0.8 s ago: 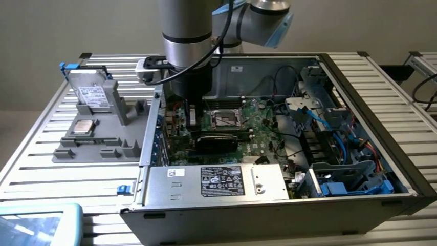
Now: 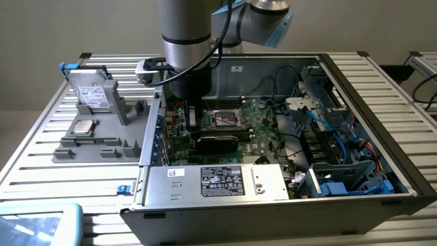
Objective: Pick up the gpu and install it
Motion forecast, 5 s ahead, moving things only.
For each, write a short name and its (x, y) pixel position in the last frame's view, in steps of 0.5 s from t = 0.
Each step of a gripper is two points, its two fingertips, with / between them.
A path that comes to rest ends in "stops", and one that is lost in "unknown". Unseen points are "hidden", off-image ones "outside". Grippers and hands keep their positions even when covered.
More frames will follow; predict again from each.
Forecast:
thin metal CPU socket lever: (227, 122) (227, 122) (227, 122) (227, 122) (227, 122) (227, 122) (228, 123) (240, 121) (249, 119) stops
gripper: (195, 136)/(195, 136) (195, 131)/(195, 131) (199, 130)/(199, 130) (202, 130)/(202, 130) (206, 130)/(206, 130) (210, 130)/(210, 130) (215, 131)/(215, 131) (215, 133)/(215, 133) stops

